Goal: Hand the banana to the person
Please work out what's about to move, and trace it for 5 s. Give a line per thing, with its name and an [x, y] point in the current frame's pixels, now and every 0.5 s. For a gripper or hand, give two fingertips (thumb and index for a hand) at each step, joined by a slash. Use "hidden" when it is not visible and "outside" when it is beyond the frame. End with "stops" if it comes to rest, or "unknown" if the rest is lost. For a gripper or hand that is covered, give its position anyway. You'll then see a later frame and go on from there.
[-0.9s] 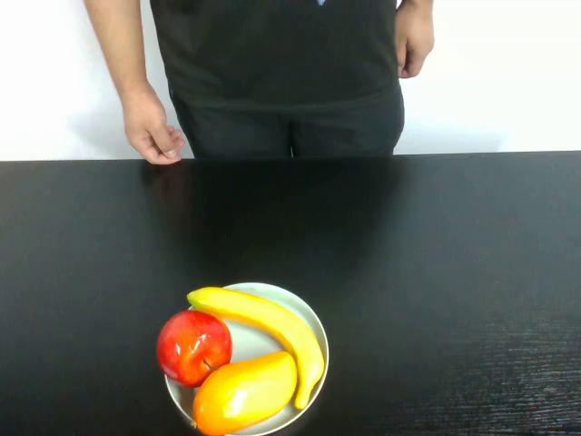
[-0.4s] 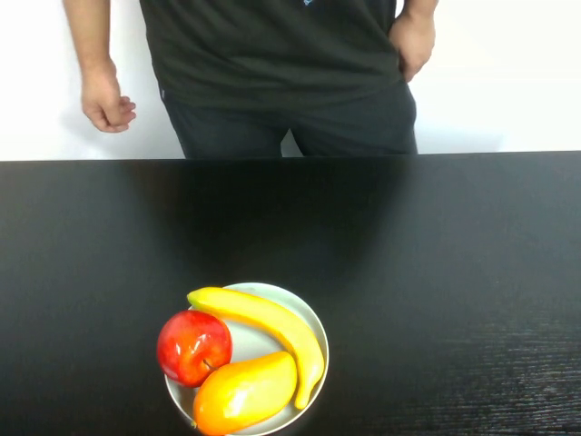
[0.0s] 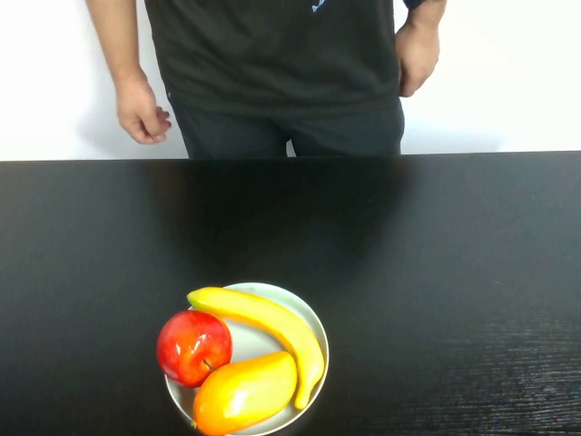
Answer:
yellow banana: [270, 327] [270, 327] [270, 327] [270, 327] [270, 327] [270, 327] [270, 327] [270, 327] [270, 327] [272, 296] [274, 266]
hand on the left: [157, 134]/[163, 139] [149, 150]/[154, 154] [148, 146]/[155, 150] [156, 142]/[161, 147] [158, 151]/[163, 156] [151, 150]/[156, 155] [153, 151]/[159, 157] [158, 151]/[163, 156] [157, 149]/[163, 155] [180, 175]/[198, 187] [204, 201]/[234, 219]
hand on the right: [402, 92]/[406, 95] [400, 90]/[406, 96] [408, 94]/[414, 98] [406, 97]/[418, 97] [406, 99]/[418, 99] [405, 99]/[418, 98] [405, 99]/[418, 98] [407, 99]/[419, 98] [406, 99]/[418, 98] [406, 93]/[418, 94] [407, 88]/[417, 89]
robot's left gripper: outside outside outside outside [16, 344]/[16, 344] [144, 256]/[144, 256] [264, 273]/[263, 285] [261, 291]/[244, 330] [274, 296]/[258, 330] [274, 317]/[260, 345] [289, 279]/[280, 302]

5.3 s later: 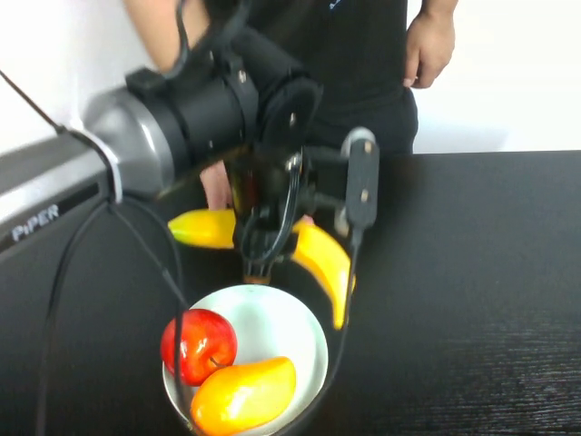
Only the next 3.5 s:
yellow banana: [275, 247] [283, 214] [290, 181] [288, 178] [284, 176] [282, 173] [279, 173] [274, 172]
hand on the left: [218, 216]/[256, 238] [227, 224]/[274, 239] [235, 233]/[292, 241] [224, 232]/[279, 215] [219, 234]/[266, 173] [217, 233]/[264, 168] [214, 233]/[261, 167] [210, 230]/[256, 166]
robot's left gripper: [276, 229]/[271, 255] [265, 149]/[270, 175] [283, 165]/[291, 195] [261, 129]/[279, 181] [211, 153]/[220, 168] [91, 290]/[91, 290] [78, 302]/[78, 302] outside

